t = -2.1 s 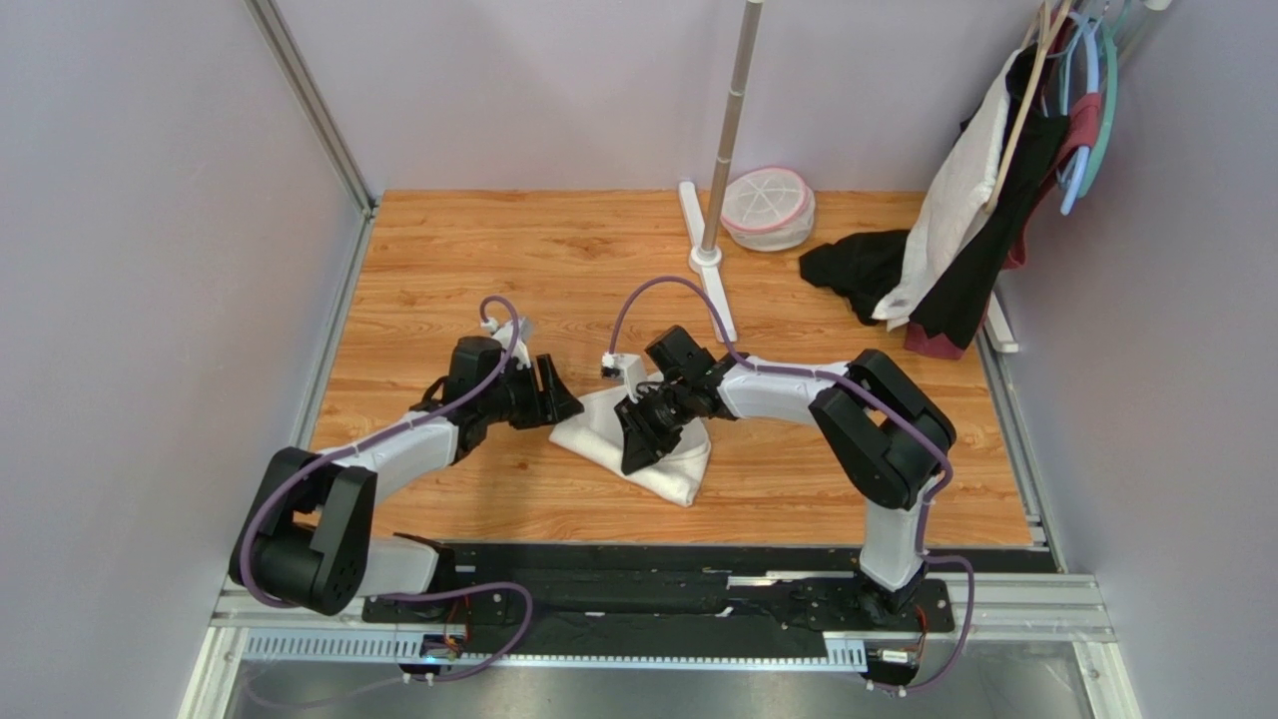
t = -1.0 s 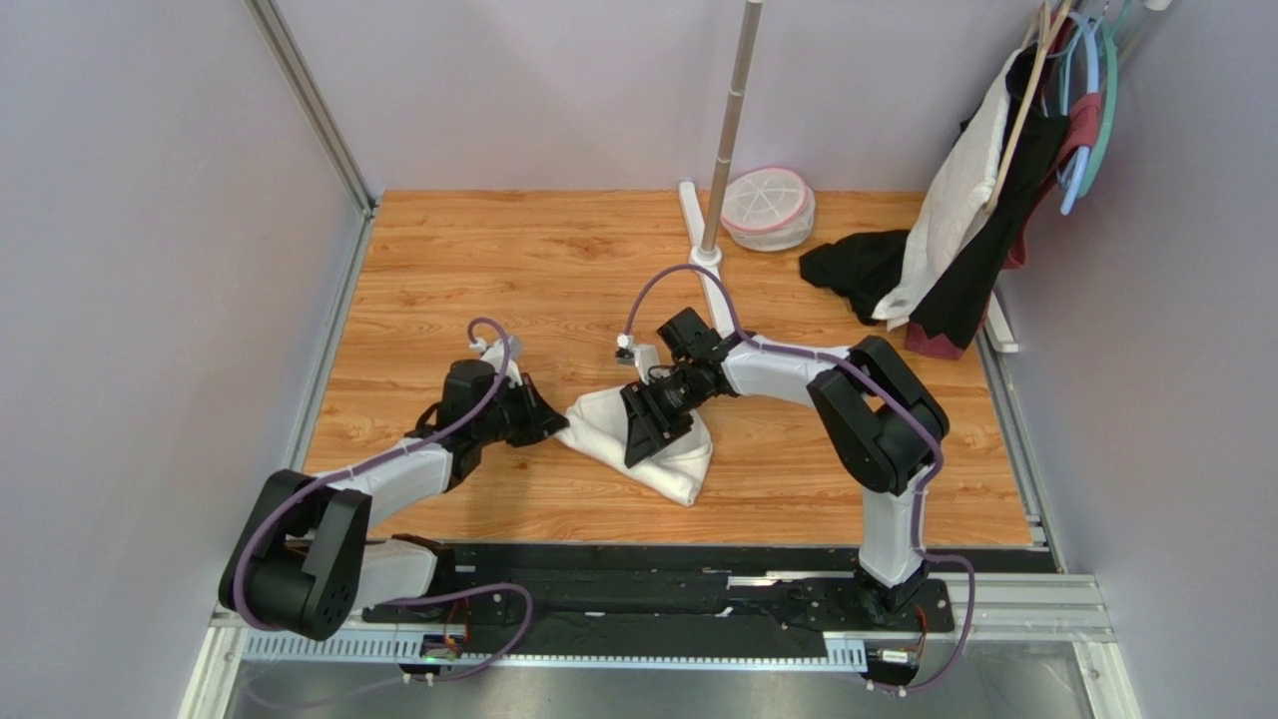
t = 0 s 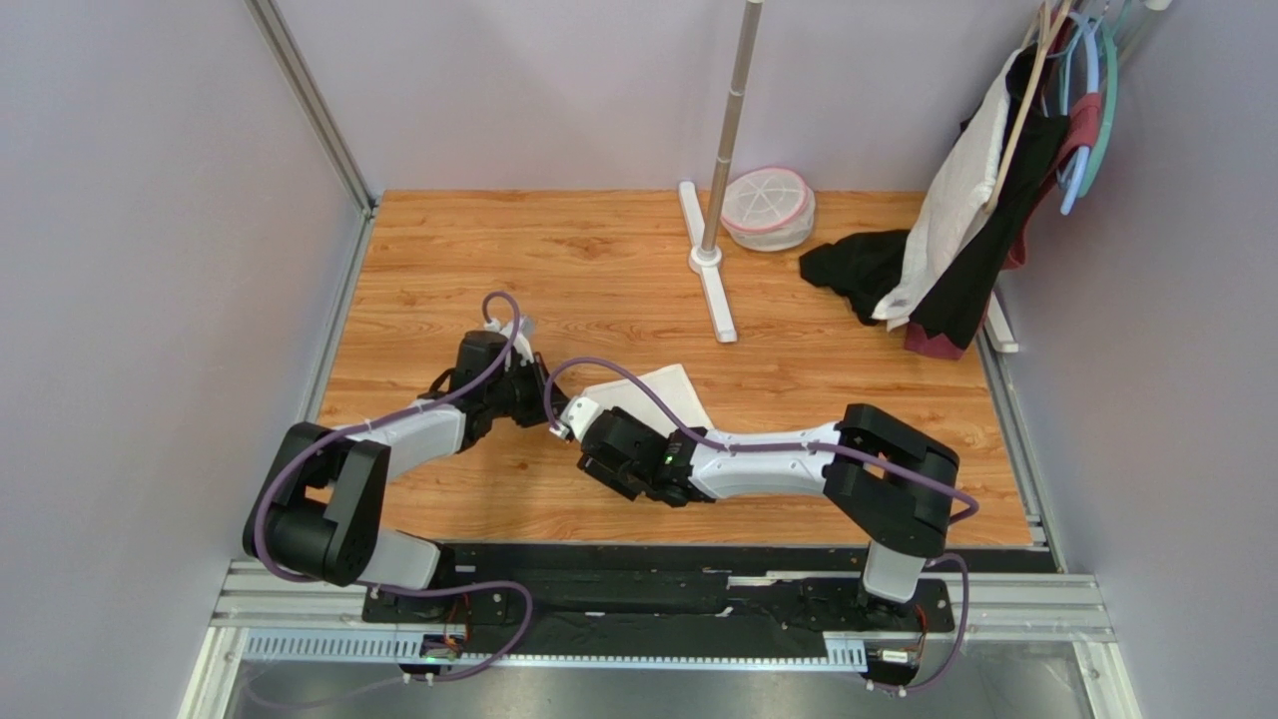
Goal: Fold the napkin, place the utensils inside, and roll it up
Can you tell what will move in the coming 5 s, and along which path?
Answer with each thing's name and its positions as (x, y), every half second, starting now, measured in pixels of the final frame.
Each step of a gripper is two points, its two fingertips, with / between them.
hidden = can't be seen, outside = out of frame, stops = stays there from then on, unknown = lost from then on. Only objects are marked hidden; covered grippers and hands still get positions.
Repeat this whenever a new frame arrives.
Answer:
white cloth napkin: (645, 429) (647, 425) (647, 431) (641, 442) (637, 447) (627, 457) (627, 457) (628, 453) (634, 440) (641, 434) (643, 433)
robot's left gripper: (577, 408)/(577, 408) (562, 402)/(585, 395) (546, 388)/(573, 384) (553, 404)/(578, 401) (573, 400)/(573, 400) (574, 409)/(574, 409) (564, 392)/(568, 391) (536, 393)/(561, 388) (537, 419)/(562, 416) (547, 427)/(571, 422) (571, 415)/(572, 415)
robot's right gripper: (623, 470)/(641, 443) (629, 454)/(646, 432) (622, 457)/(635, 445) (618, 459)/(629, 452) (615, 462)/(630, 454) (629, 430)/(648, 415) (589, 524)/(605, 502) (588, 524)/(605, 503) (597, 497)/(617, 479) stops

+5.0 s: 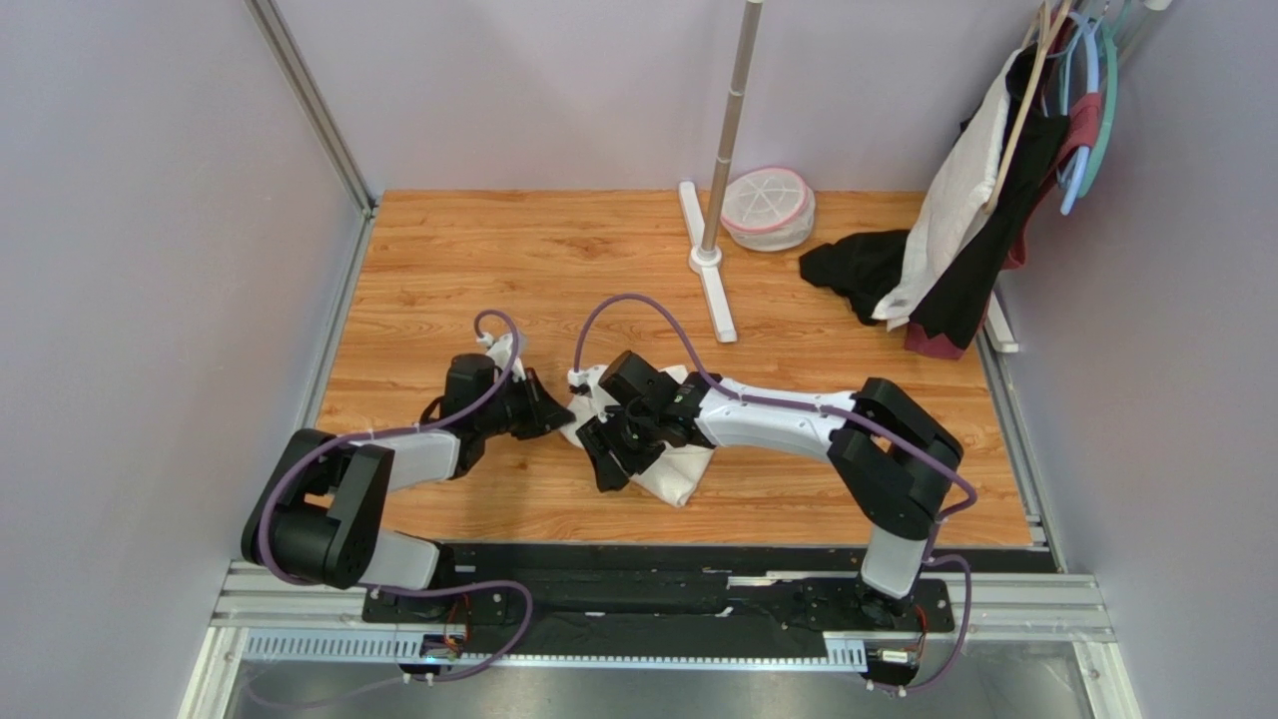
robot's left gripper: (572, 415)/(572, 415) (575, 408)/(575, 408) (577, 409)/(577, 409) (566, 408)/(586, 400) (549, 399)/(573, 394) (560, 410)/(582, 407) (589, 419)/(589, 419) (591, 413)/(591, 413) (592, 413)/(592, 413) (592, 412)/(592, 412) (567, 393)/(594, 386)
robot's right gripper: (601, 486)/(622, 467) (604, 467)/(624, 441) (610, 467)/(628, 441) (616, 447)/(622, 440) (614, 459)/(618, 456) (616, 463)/(619, 462) (617, 461)/(623, 461) (623, 429)/(643, 420) (604, 471)/(624, 442) (622, 467)/(639, 441) (628, 448)/(643, 431)

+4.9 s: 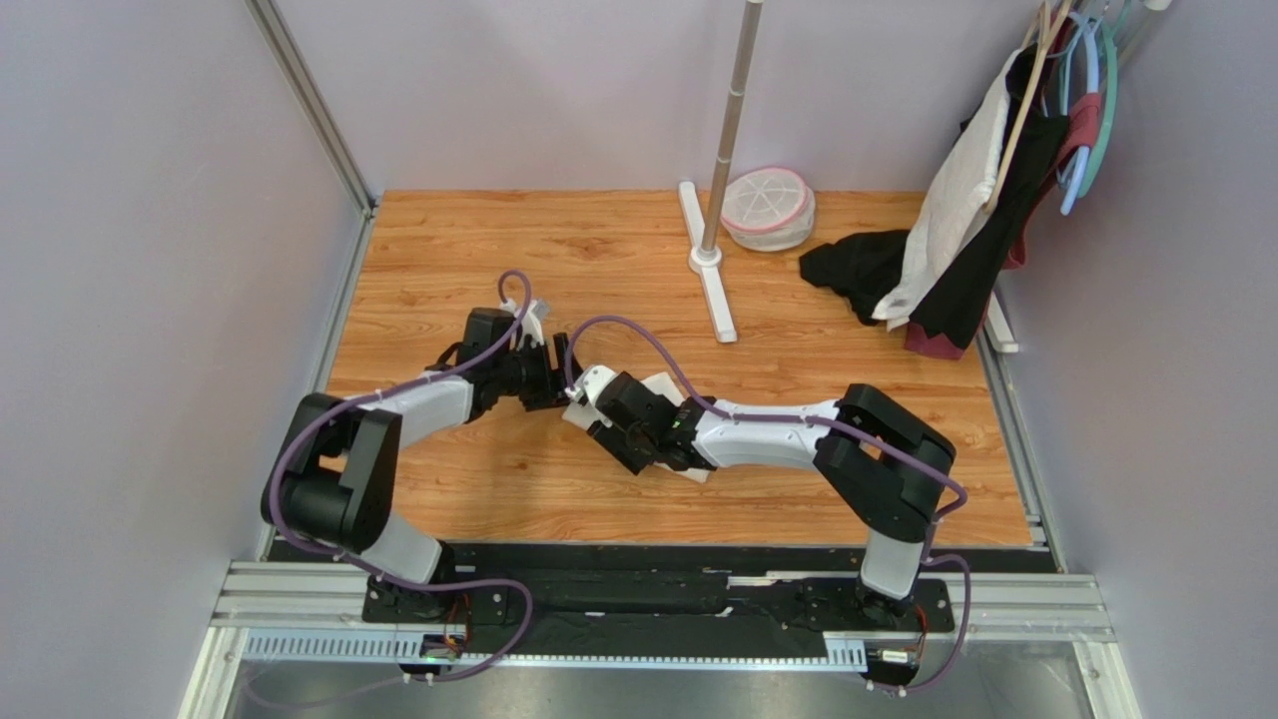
white cloth napkin: (645, 425) (639, 431) (635, 441) (637, 443) (637, 434) (637, 428) (635, 432) (626, 439) (620, 450) stops
robot's left gripper: (573, 400)/(599, 393) (543, 400)/(572, 393) (556, 406)/(580, 402) (578, 411)/(578, 411) (581, 403)/(581, 403) (583, 402)/(583, 402) (573, 401)/(589, 395) (552, 381)/(577, 376) (561, 403)/(570, 401) (569, 408)/(569, 408) (571, 405)/(571, 405)
robot's right gripper: (627, 452)/(643, 432) (623, 443)/(634, 434) (618, 450)/(628, 445) (616, 443)/(635, 436) (608, 462)/(629, 437) (626, 456)/(645, 427) (636, 447)/(647, 433) (624, 453)/(631, 448) (614, 466)/(624, 462) (624, 437)/(648, 423) (606, 471)/(626, 437)

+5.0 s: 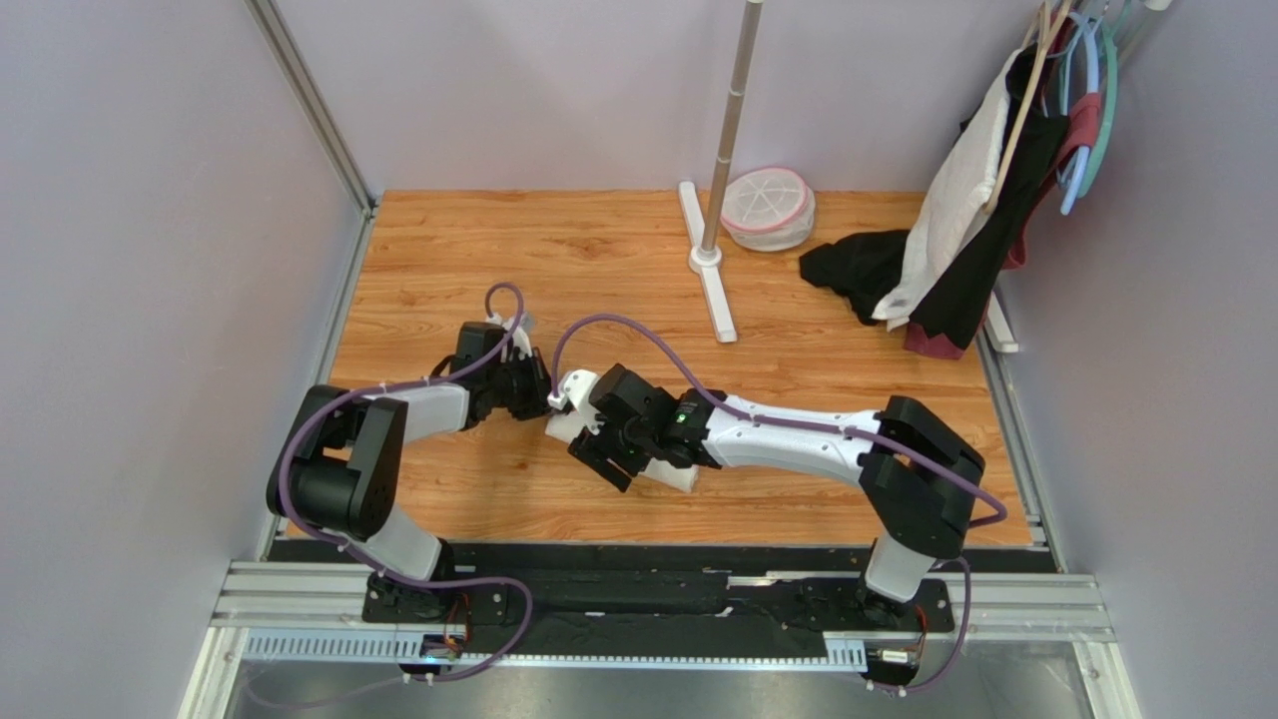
white cloth napkin: (623, 451) (623, 449) (631, 434) (628, 439) (629, 441) (635, 434) (633, 433) (631, 428) (635, 416) (637, 410) (650, 382)
robot's left gripper: (571, 405)/(571, 405) (573, 403)/(573, 403) (554, 378)/(575, 372) (549, 389)/(571, 385) (571, 391)/(571, 391) (576, 393)/(576, 393) (577, 389)/(577, 389) (567, 384)/(587, 379) (554, 363)/(580, 357) (562, 375)/(587, 367) (543, 354)/(570, 346)
robot's right gripper: (605, 471)/(625, 437) (614, 469)/(631, 437) (625, 446)/(638, 428) (619, 443)/(629, 434) (615, 448)/(629, 440) (633, 426)/(662, 404) (621, 453)/(644, 418) (626, 441)/(639, 422) (630, 426)/(642, 417) (629, 420)/(642, 415) (648, 383)/(666, 380)

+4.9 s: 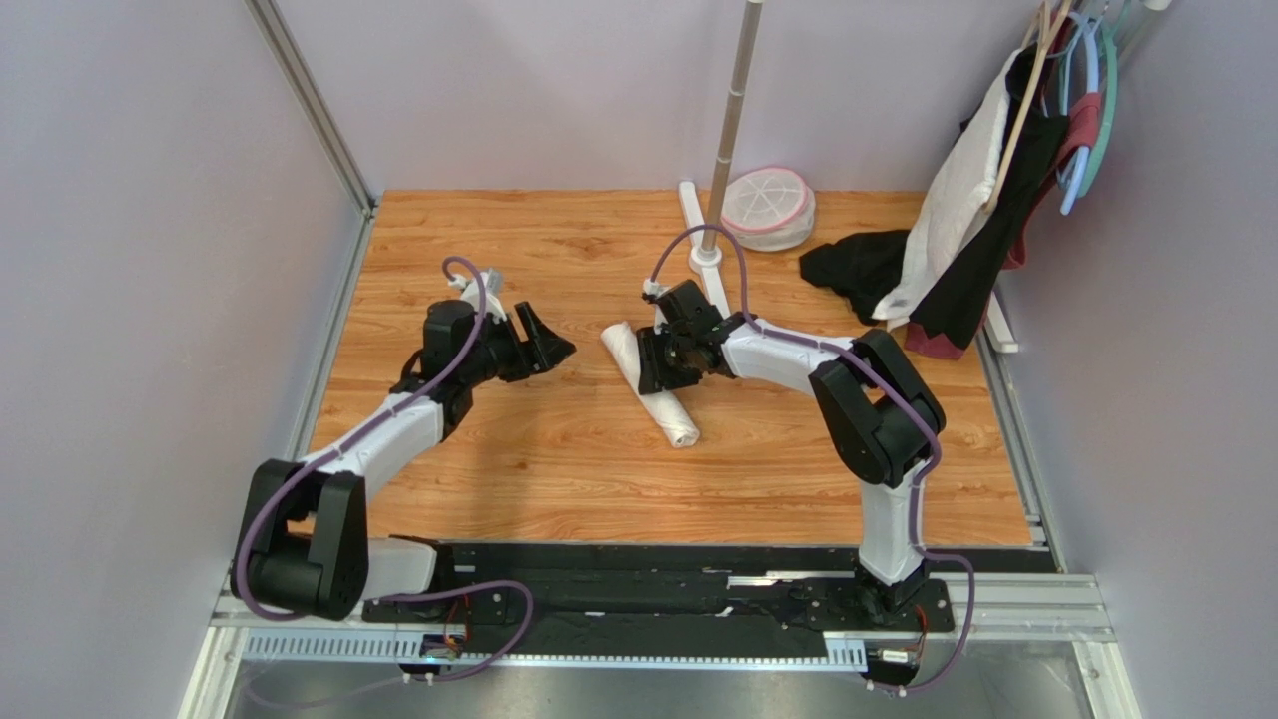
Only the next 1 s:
robot's left gripper: (546, 354)/(573, 346) (528, 360)/(558, 351) (479, 340)/(517, 338)
robot's right gripper: (645, 389)/(662, 386) (649, 373)/(686, 366) (704, 329)/(749, 318)

